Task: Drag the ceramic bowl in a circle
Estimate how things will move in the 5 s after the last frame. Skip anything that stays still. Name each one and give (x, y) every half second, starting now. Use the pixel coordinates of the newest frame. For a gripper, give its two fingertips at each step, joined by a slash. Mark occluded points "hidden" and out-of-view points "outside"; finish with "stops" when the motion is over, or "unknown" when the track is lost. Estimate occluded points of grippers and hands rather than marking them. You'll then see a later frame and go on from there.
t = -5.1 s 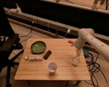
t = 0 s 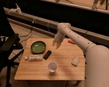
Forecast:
robot gripper: (53, 46)/(57, 48) (52, 45)/(56, 49) (50, 45)/(55, 49) (48, 45)/(54, 49) (47, 44)/(53, 49) (45, 44)/(52, 50) (43, 43)/(51, 50) (42, 43)/(50, 50) (40, 43)/(49, 50) stops

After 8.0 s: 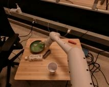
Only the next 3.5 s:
green ceramic bowl: (37, 47) (38, 45) (38, 44) (38, 43) (38, 42) (42, 45) (43, 45) (44, 44)
robot gripper: (39, 43)/(45, 49) (40, 43)/(45, 48) (40, 43)/(44, 48) (41, 43)/(44, 47) (41, 43)/(43, 46) (45, 45)/(46, 49) (46, 45)/(48, 49) (47, 43)/(48, 48)

